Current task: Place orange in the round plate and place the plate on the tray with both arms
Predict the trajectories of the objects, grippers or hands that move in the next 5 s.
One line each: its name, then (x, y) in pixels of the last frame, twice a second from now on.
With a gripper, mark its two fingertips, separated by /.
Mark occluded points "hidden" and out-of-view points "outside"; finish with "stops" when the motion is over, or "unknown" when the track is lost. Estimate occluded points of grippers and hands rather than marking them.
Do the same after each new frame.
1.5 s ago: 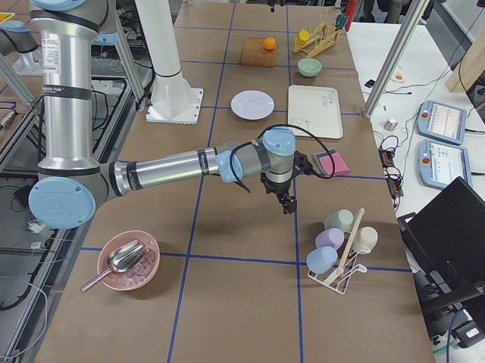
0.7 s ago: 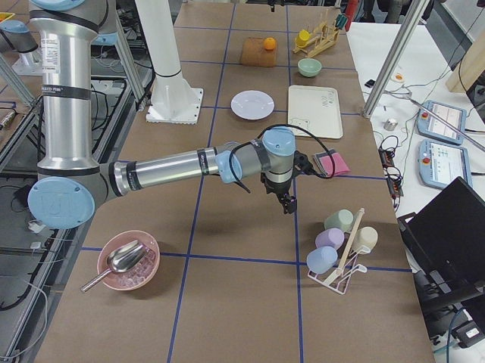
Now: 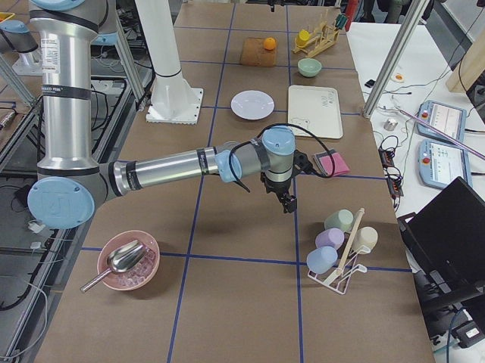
orange: (270, 44) (270, 44) (270, 44) (270, 44) (270, 44) (270, 44) (270, 44) (270, 44) (271, 44) (271, 51) (271, 66)
robot's left gripper: (282, 7)/(273, 12) (280, 6)/(272, 11) (280, 5)/(273, 11) (281, 6)/(274, 12) (278, 14)/(270, 20) (277, 27)/(268, 32) (275, 38)/(267, 42) (275, 42)/(266, 47) (275, 43)/(267, 48) (279, 48)/(273, 52) (280, 61)/(275, 65)

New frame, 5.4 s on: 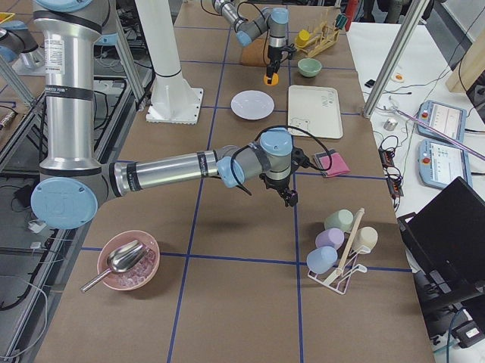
orange: (271, 79) (261, 92) (254, 102) stops
robot's left gripper: (274, 80)/(269, 85) (262, 96)/(257, 103) (256, 101)/(251, 108) (256, 102)/(251, 109) (258, 101)/(252, 109) (263, 95)/(256, 104) (274, 70)/(267, 76) (283, 59)/(276, 65) (286, 57)/(280, 63) stops
robot's right gripper: (269, 188)/(287, 204) (268, 187)/(286, 203) (268, 187)/(286, 203) (267, 188)/(284, 204) (270, 187)/(287, 204) (269, 173)/(287, 188) (260, 138)/(271, 155) (253, 109)/(259, 125) (254, 100)/(254, 118) (256, 98)/(252, 116) (253, 101)/(247, 118)

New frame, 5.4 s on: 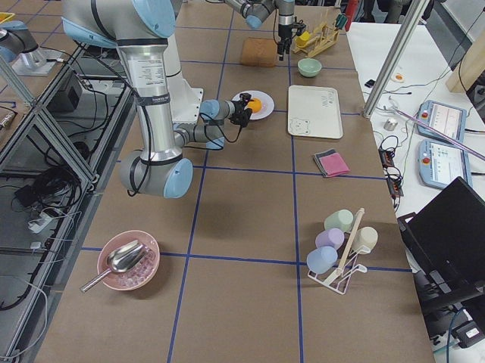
orange: (255, 105) (255, 105) (255, 105) (256, 105) (258, 104) (265, 103) (284, 101) (304, 99) (319, 100) (325, 102) (323, 104)
round white plate: (252, 104) (252, 104) (252, 104) (253, 104) (253, 103) (259, 101) (278, 99) (298, 97) (312, 97) (318, 99) (317, 102)
robot's right gripper: (252, 101)/(246, 117) (250, 105)/(244, 121) (250, 108)/(245, 122) (251, 109)/(248, 119) (251, 112)/(250, 115) (252, 109)/(252, 110) (258, 103)/(258, 104) (285, 104)/(284, 105) (308, 103)/(307, 103) (311, 105)/(311, 106) (309, 98)/(303, 107)

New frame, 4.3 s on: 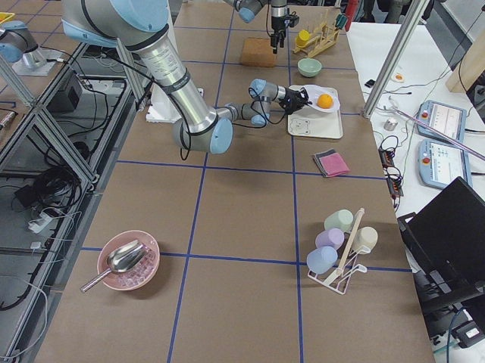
robot's left gripper: (282, 49)/(275, 55) (281, 49)/(275, 55) (281, 50)/(275, 56) (283, 49)/(276, 55) (290, 37)/(282, 44) (294, 25)/(284, 32) (295, 14)/(286, 19) (294, 7)/(286, 12) outside/(278, 3) stops
robot's right gripper: (311, 104)/(310, 105) (312, 104)/(309, 108) (296, 90)/(288, 104) (275, 92)/(270, 110) (274, 128)/(279, 146) (279, 163)/(292, 180) (276, 202)/(293, 219) (271, 219)/(288, 238) (262, 229)/(277, 251) (262, 232)/(276, 254) (263, 233)/(277, 255)

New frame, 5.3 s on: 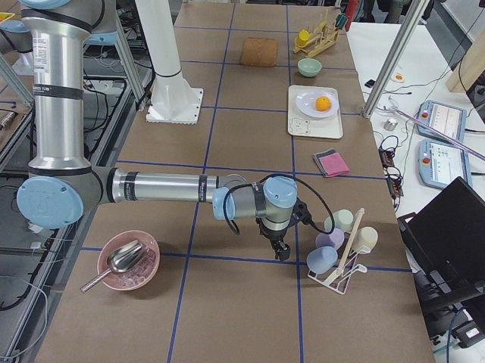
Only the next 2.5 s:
robot's left gripper: outside/(278, 4) outside/(280, 6) (293, 0)/(284, 6) (293, 0)/(285, 7) stops
robot's right gripper: (263, 235)/(277, 257) (262, 236)/(275, 258) (263, 233)/(277, 254) (264, 229)/(278, 250) (267, 225)/(281, 246) (271, 221)/(285, 241)

